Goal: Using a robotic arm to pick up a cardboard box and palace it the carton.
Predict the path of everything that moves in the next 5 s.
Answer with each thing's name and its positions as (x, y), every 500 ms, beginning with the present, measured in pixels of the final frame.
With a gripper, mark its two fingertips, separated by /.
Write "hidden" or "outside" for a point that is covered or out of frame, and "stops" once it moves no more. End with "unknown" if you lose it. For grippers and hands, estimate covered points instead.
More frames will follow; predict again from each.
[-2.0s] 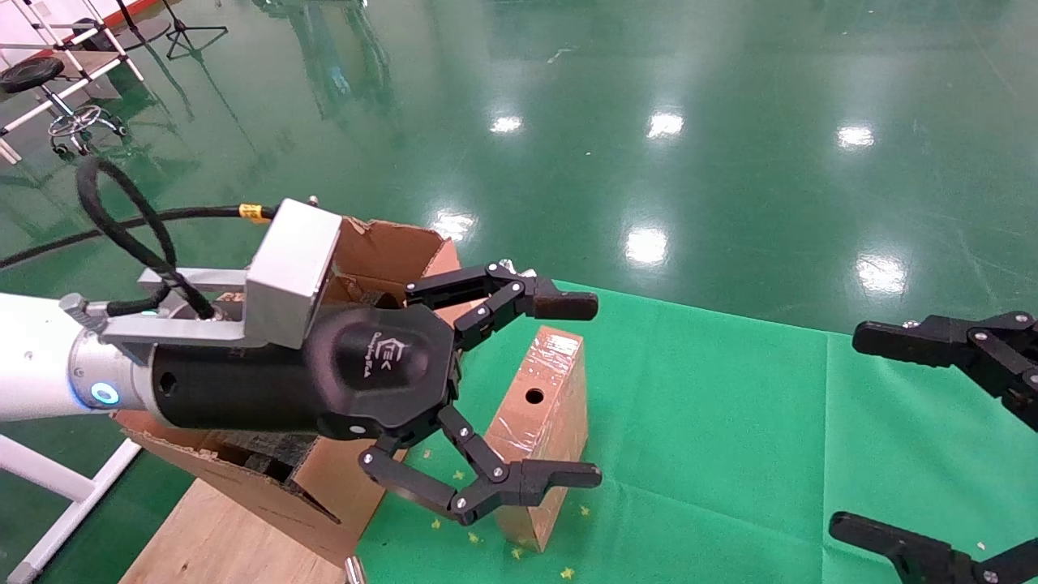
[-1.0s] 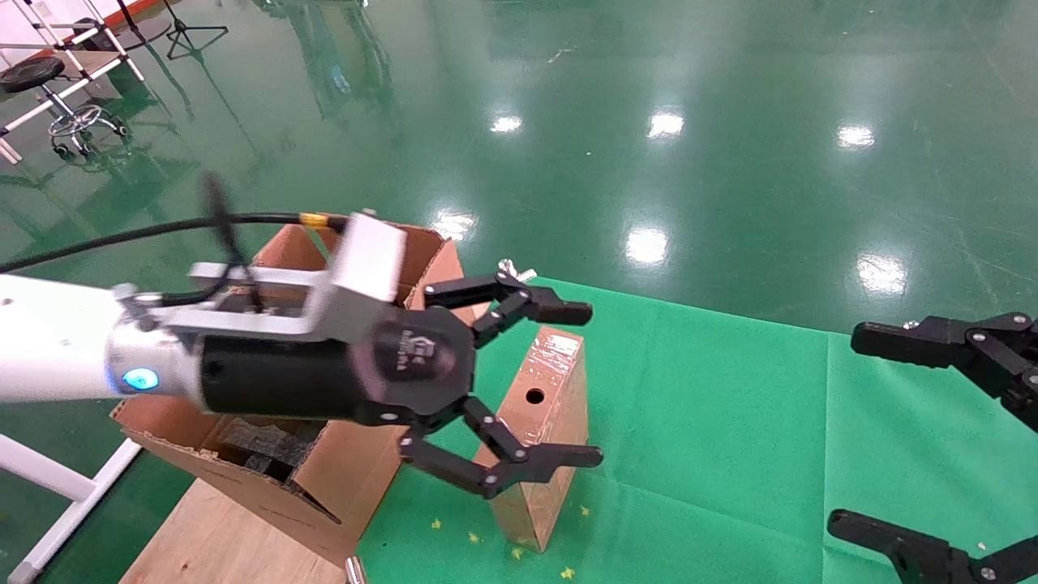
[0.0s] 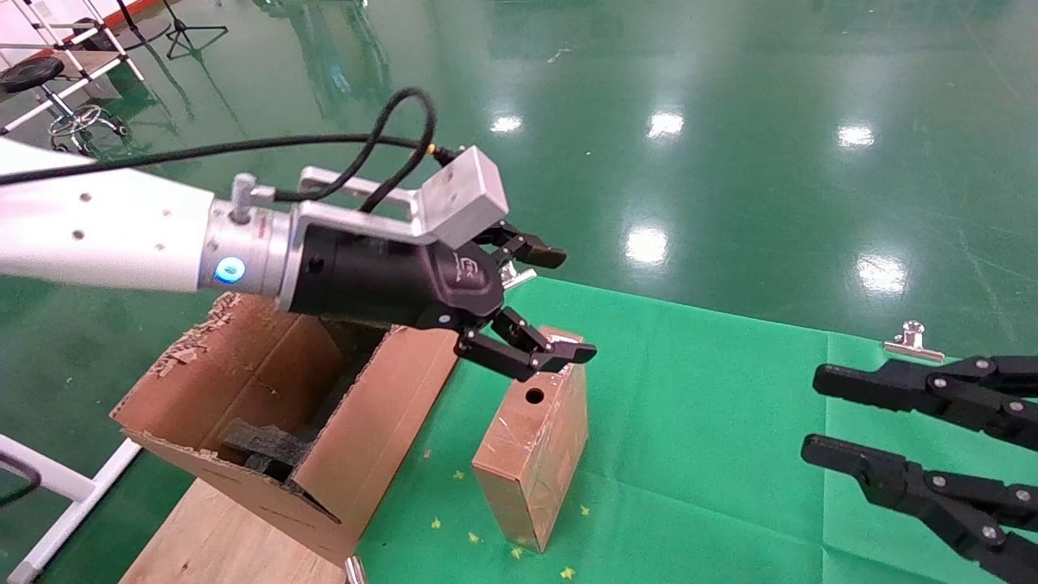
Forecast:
small brown cardboard box: (534, 436) (534, 436) (534, 436) (534, 436) (534, 436) (534, 436) (538, 440) (528, 389) (395, 237) (275, 236) (249, 324)
robot's left gripper: (572, 357)/(556, 277) (561, 355)/(522, 306) (566, 399)/(521, 355) (572, 432)/(530, 381) (572, 436)/(531, 383) (573, 432)/(533, 382) (571, 427)/(540, 388) (556, 382)/(542, 363) (400, 181)/(389, 170) (261, 201)/(249, 192) (249, 290)/(238, 283)
robot's right gripper: (955, 524)/(966, 434) (949, 487)/(952, 461) (949, 478)/(950, 469) (949, 478)/(950, 469) (949, 478)/(951, 469) (949, 485)/(952, 462) (954, 521)/(966, 435) (977, 571)/(994, 409) outside/(1012, 400) stops

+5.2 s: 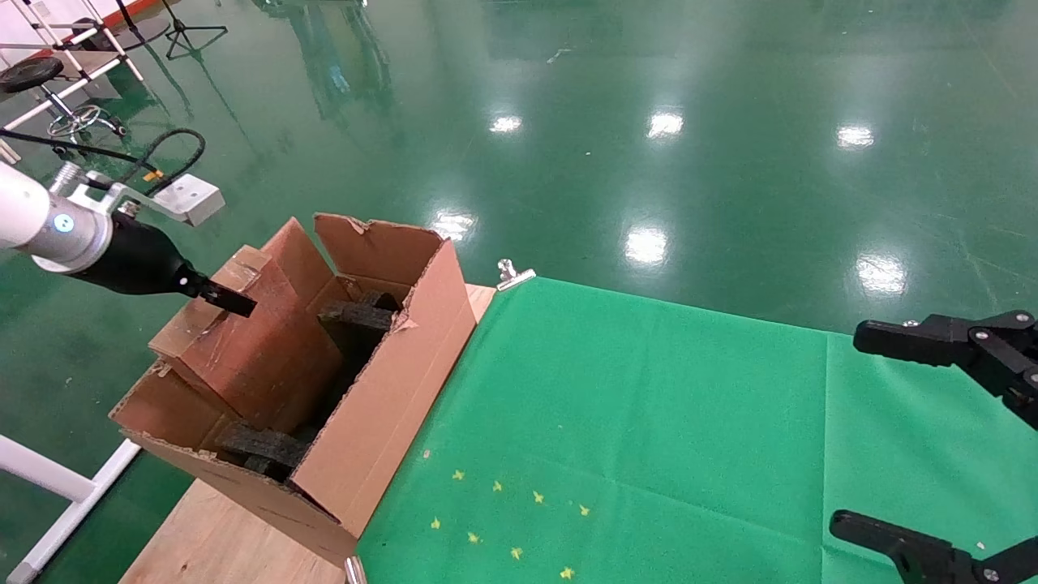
small brown cardboard box: (248, 347) (256, 360) (264, 373) (278, 381) (289, 380) (310, 400) (323, 412) stops
robot's left gripper: (245, 299)/(234, 292) (243, 296)/(232, 289) (262, 340)/(253, 334) (291, 350)/(282, 345) (298, 347)/(287, 341) (301, 335)/(277, 324) (329, 269)/(290, 250) (349, 257)/(308, 232) (412, 261)/(376, 231) (482, 278)/(452, 234) (539, 326)/(520, 255)

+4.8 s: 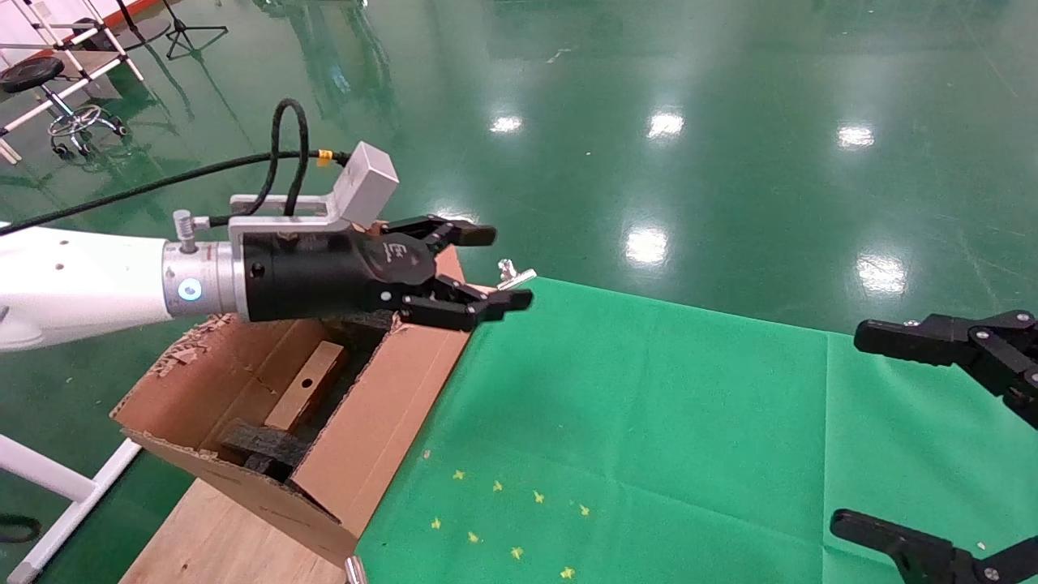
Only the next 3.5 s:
robot's left gripper: (518, 301)/(494, 244) (563, 388)/(554, 288) (568, 510)/(580, 353) (569, 497)/(578, 346) (569, 489)/(578, 342) stops

